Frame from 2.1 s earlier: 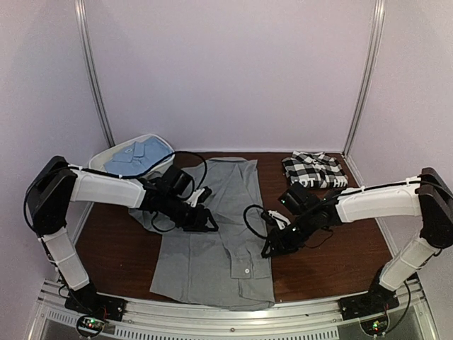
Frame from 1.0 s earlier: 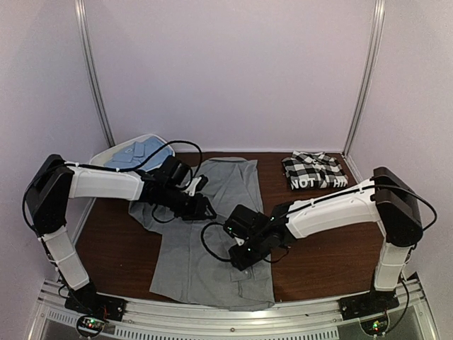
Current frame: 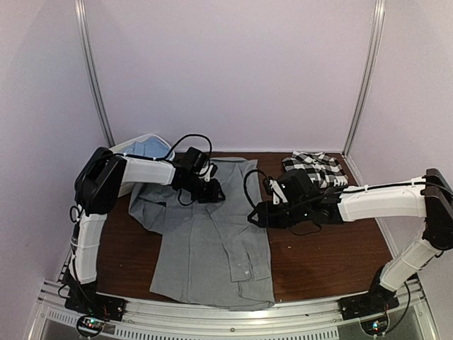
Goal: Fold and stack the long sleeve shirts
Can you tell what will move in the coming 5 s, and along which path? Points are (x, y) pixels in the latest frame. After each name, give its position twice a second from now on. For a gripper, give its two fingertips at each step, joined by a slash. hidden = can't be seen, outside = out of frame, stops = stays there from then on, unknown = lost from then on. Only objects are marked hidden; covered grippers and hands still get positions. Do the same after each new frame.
grey long sleeve shirt: (209, 232) (209, 232) (209, 232) (209, 232) (209, 232) (209, 232) (209, 232) (209, 232) (214, 230) (227, 224) (227, 224)
robot's left gripper: (217, 200)/(225, 199) (217, 196)/(225, 195) (218, 192)/(226, 191) (228, 171)/(235, 170) (238, 181)/(244, 179) (235, 174)/(241, 172) (230, 163)/(237, 159) (204, 162)/(213, 160) (168, 192)/(179, 190) (144, 211)/(158, 208) (151, 219)/(164, 214)
robot's right gripper: (248, 219)/(260, 220) (230, 251)/(241, 249) (229, 265)/(239, 262) (243, 225)/(253, 225) (261, 218)/(272, 220) (258, 216)/(269, 218) (240, 199)/(250, 202) (236, 199)/(245, 202) (241, 196)/(250, 200) (251, 189)/(261, 193) (250, 175)/(262, 177)

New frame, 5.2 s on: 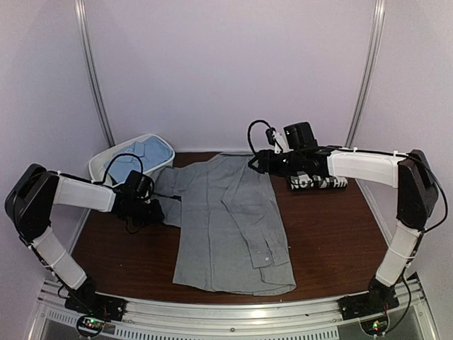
robot's left gripper: (155, 219)/(163, 216) (149, 209)/(149, 209) (165, 171)/(165, 171) (229, 189)/(229, 189) (244, 197)/(253, 194) (249, 195)/(256, 187) (248, 196)/(254, 186) (246, 196)/(253, 188) (233, 192)/(242, 187) (237, 220)/(249, 221) (238, 222)/(246, 224)
robot's right gripper: (249, 165)/(262, 168) (258, 157)/(271, 159) (258, 165)/(272, 166) (248, 182)/(263, 180) (256, 203)/(272, 202) (255, 202)/(272, 201) (244, 212)/(264, 210) (243, 216)/(262, 215) (256, 212)/(270, 213) (269, 207)/(283, 209) (269, 215)/(282, 219)

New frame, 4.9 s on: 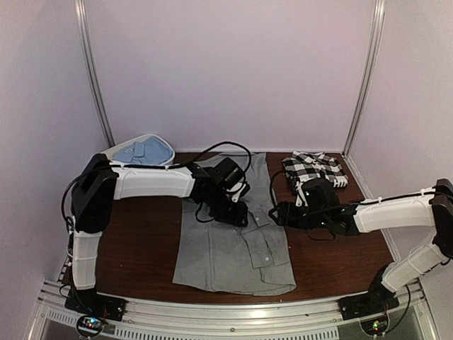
robot's left gripper: (236, 223)/(247, 225) (248, 217)/(249, 217) (247, 212)/(247, 212) (245, 207)/(245, 207) (244, 210)/(244, 210) (243, 211)/(243, 211) (245, 212)/(245, 212) (241, 215)/(246, 214) (202, 200)/(212, 198) (168, 246)/(178, 244) (167, 278)/(177, 277)
robot's right gripper: (270, 213)/(283, 216) (262, 219)/(275, 225) (257, 215)/(266, 227) (256, 214)/(265, 229) (255, 216)/(261, 231) (251, 213)/(254, 220) (249, 212)/(252, 220) (249, 213)/(249, 213) (253, 164)/(253, 164) (266, 131)/(266, 131) (267, 124)/(267, 124)

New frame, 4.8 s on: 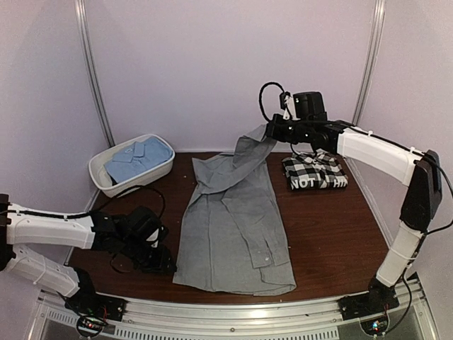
grey long sleeve shirt: (234, 222) (234, 221) (233, 220) (229, 217) (240, 214) (243, 214) (244, 215) stops
robot's left gripper: (166, 270)/(176, 269) (169, 277)/(179, 277) (171, 272)/(171, 272) (159, 250)/(159, 250) (194, 254)/(194, 254) (210, 264)/(210, 264) (212, 270)/(212, 271) (208, 257)/(216, 261) (215, 264)/(224, 269) (222, 266)/(233, 274) (221, 269)/(229, 275)
robot's right gripper: (266, 128)/(266, 128) (266, 125)/(266, 125) (267, 121)/(267, 121) (271, 107)/(271, 107) (300, 106)/(300, 106) (311, 105)/(311, 105) (310, 111)/(310, 111) (310, 116)/(310, 116) (309, 122)/(309, 122) stops

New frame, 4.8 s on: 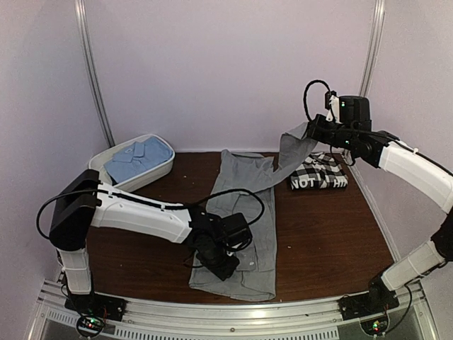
grey long sleeve shirt: (245, 218) (245, 218) (245, 218) (245, 218) (245, 218) (245, 219) (246, 222) (248, 223) (245, 229) (242, 233) (241, 234)
robot's left gripper: (220, 267)/(230, 275) (220, 270)/(228, 275) (221, 270)/(229, 277) (223, 272)/(223, 272) (222, 271)/(222, 271) (224, 273)/(224, 273) (221, 284)/(221, 284) (219, 271)/(225, 276) (214, 200)/(220, 201) (221, 188)/(226, 187) (218, 177)/(223, 176)
robot's right gripper: (308, 125)/(308, 125) (308, 125)/(308, 125) (308, 125)/(308, 125) (308, 125)/(308, 125) (308, 125)/(308, 125) (308, 125)/(308, 125) (308, 124)/(308, 124) (313, 124)/(313, 124) (297, 147)/(297, 147) (271, 173)/(271, 173) (248, 208)/(248, 208)

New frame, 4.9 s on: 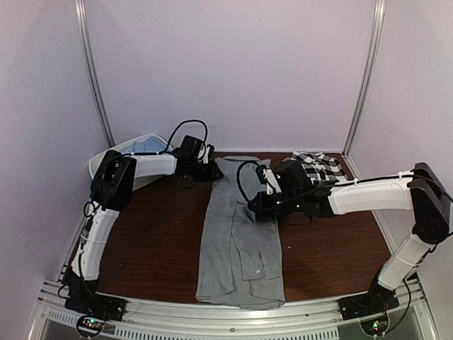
robot's left gripper: (218, 177)/(223, 176) (217, 174)/(223, 172) (213, 167)/(218, 166) (222, 160)/(227, 158) (222, 186)/(226, 184) (216, 181)/(222, 180) (214, 173)/(222, 172) (213, 233)/(223, 234) (224, 247)/(235, 250) (224, 254)/(235, 258) (226, 249)/(226, 249)
robot's right gripper: (249, 207)/(249, 207) (244, 213)/(244, 213) (244, 214)/(244, 214) (250, 201)/(250, 201) (246, 196)/(246, 196) (229, 222)/(229, 222) (247, 239)/(256, 238) (249, 238)/(263, 236) (246, 253)/(259, 250) (253, 254)/(255, 254) (253, 251)/(253, 251)

